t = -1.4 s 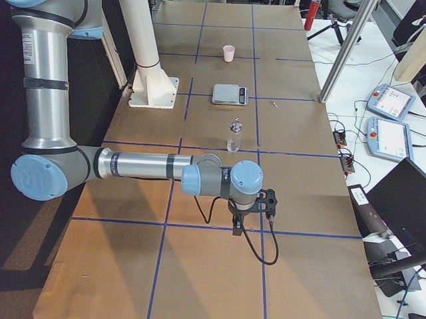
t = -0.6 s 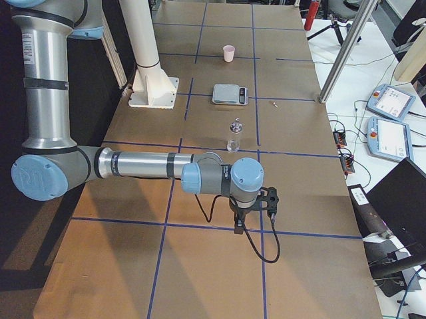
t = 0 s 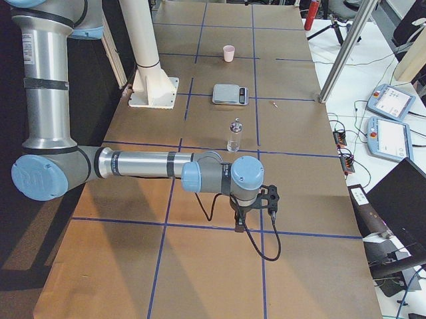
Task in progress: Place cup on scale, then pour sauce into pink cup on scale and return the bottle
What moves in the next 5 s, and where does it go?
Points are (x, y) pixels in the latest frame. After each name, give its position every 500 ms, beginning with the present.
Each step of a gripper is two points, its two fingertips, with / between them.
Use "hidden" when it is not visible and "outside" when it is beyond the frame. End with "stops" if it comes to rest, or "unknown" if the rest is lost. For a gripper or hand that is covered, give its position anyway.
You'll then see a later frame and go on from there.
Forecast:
pink cup: (228, 53) (228, 53) (228, 53) (228, 53) (228, 53) (228, 53) (228, 53) (228, 53) (231, 50) (235, 44) (233, 55)
robot's left gripper: (250, 1)/(246, 5) (241, 20)/(239, 24) (234, 34)/(234, 39) (232, 41)/(233, 46) (231, 43)/(232, 49) (229, 44)/(230, 51) (229, 45)/(230, 51) (228, 50)/(228, 51) (228, 45)/(228, 46) (234, 39)/(234, 40) (235, 46)/(235, 46)
robot's right gripper: (240, 202)/(239, 226) (242, 198)/(241, 222) (243, 195)/(243, 219) (243, 197)/(244, 221) (243, 197)/(244, 221) (244, 195)/(245, 219) (245, 195)/(246, 219) (245, 194)/(246, 218) stops

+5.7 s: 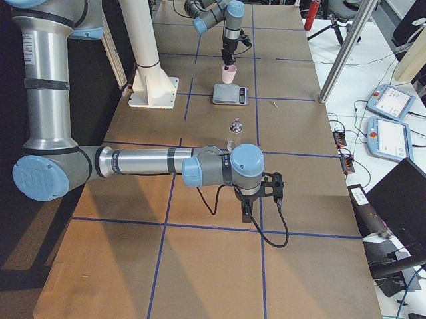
pink cup: (229, 74) (225, 82) (225, 84) stops
robot's left gripper: (225, 69)/(225, 70) (222, 78)/(222, 78) (220, 80)/(220, 80) (222, 80)/(222, 80) (224, 80)/(224, 80) (224, 80)/(225, 82) (224, 71)/(230, 79) (228, 57)/(234, 63) (241, 35)/(245, 41) (253, 16)/(254, 22) (258, 1)/(257, 8)
robot's right gripper: (247, 193)/(247, 217) (247, 192)/(247, 216) (247, 192)/(247, 216) (247, 192)/(247, 216) (247, 192)/(247, 216) (247, 192)/(247, 216) (248, 191)/(248, 215) (247, 167)/(247, 190) (231, 117)/(230, 137) (221, 103)/(219, 121) (218, 112)/(216, 127)

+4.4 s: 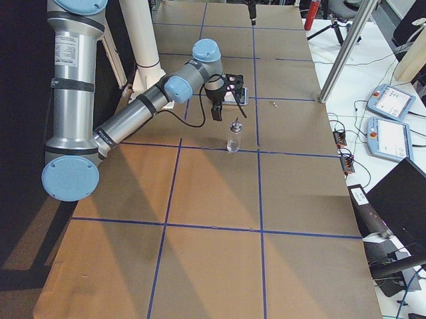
clear glass sauce bottle with metal spout: (234, 137) (234, 137) (234, 137) (234, 137) (234, 137) (234, 137) (234, 137) (236, 135) (238, 130) (241, 117) (243, 103)
robot's left gripper: (251, 18)/(253, 24) (258, 2)/(257, 10) outside/(255, 7) stops
robot's right gripper: (222, 102)/(220, 120) (219, 110)/(216, 126) (215, 119)/(213, 134) (222, 127)/(221, 140) (230, 130)/(229, 142) (232, 131)/(231, 143) (234, 131)/(233, 143) (238, 132)/(237, 143) (245, 126)/(246, 133) (252, 104)/(255, 110) (252, 94)/(257, 96)

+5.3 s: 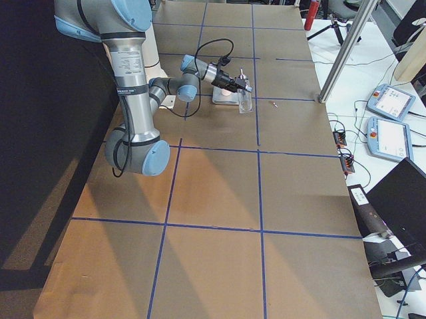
clear glass sauce bottle with metal spout: (244, 95) (239, 94) (234, 92) (236, 86) (237, 80) (238, 78) (240, 78) (238, 85) (237, 89) stops
robot's left gripper: outside/(252, 0) outside stops
robot's right gripper: (246, 93)/(252, 91) (237, 91)/(241, 85) (236, 92)/(240, 84) (239, 89)/(242, 78) (241, 85)/(243, 72) (242, 83)/(244, 70) (242, 84)/(244, 71) (240, 88)/(243, 77) (239, 90)/(242, 81) (237, 85)/(241, 81) (241, 85)/(245, 87)

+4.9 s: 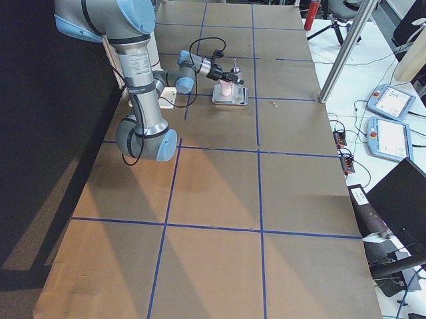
clear glass sauce bottle with metal spout: (236, 84) (240, 98) (243, 110) (245, 120) (244, 129) (243, 134) (241, 135) (239, 136) stops
robot's right gripper: (239, 84)/(244, 84) (243, 90)/(246, 95) (248, 108)/(250, 115) (250, 116)/(250, 125) (249, 126)/(249, 136) (250, 128)/(250, 138) (248, 130)/(248, 139) (246, 132)/(245, 141) (245, 133)/(245, 142) (245, 132)/(245, 142) (243, 129)/(243, 142)

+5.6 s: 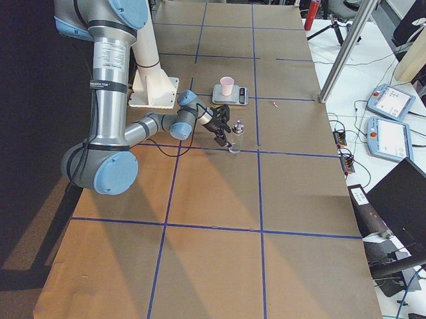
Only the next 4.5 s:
robot's right gripper: (231, 133)/(231, 146) (214, 124)/(214, 137) (205, 120)/(203, 133) (215, 131)/(218, 148) (225, 169)/(231, 189) (224, 200)/(229, 222) (225, 204)/(228, 227) (228, 202)/(230, 226) (231, 200)/(232, 224) (234, 199)/(232, 222)

